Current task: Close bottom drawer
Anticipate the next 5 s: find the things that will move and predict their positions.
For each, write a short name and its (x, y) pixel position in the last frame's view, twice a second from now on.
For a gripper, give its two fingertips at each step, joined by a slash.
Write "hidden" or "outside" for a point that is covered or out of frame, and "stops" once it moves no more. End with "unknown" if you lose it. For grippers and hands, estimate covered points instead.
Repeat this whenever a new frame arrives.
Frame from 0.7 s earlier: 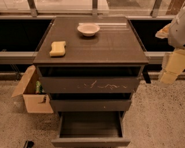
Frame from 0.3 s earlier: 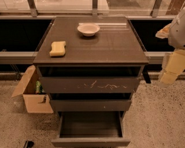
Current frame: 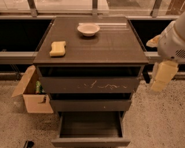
robot gripper with yellow fingers: (147, 45)/(152, 93) (126, 64)/(130, 108) (116, 73)/(121, 117) (109, 85)/(115, 127) (99, 101)/(106, 142) (94, 109)/(101, 147) (96, 114)/(105, 147) (99, 122)/(110, 147) (100, 132)/(109, 147) (102, 140)/(106, 147) (103, 144)/(104, 147)

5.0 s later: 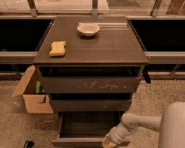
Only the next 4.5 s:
dark gray drawer: (91, 129) (91, 129) (91, 129) (91, 128) (91, 127) (91, 123) (91, 118) (91, 116) stops
robot gripper with yellow fingers: (103, 144)/(104, 147) (102, 146)/(104, 147) (102, 146)/(105, 147) (103, 145)/(106, 147) (103, 144)/(108, 147) (103, 135)/(110, 147) (105, 129)/(110, 146) (107, 129)/(108, 135) (107, 125)/(109, 133) (108, 121)/(110, 134)

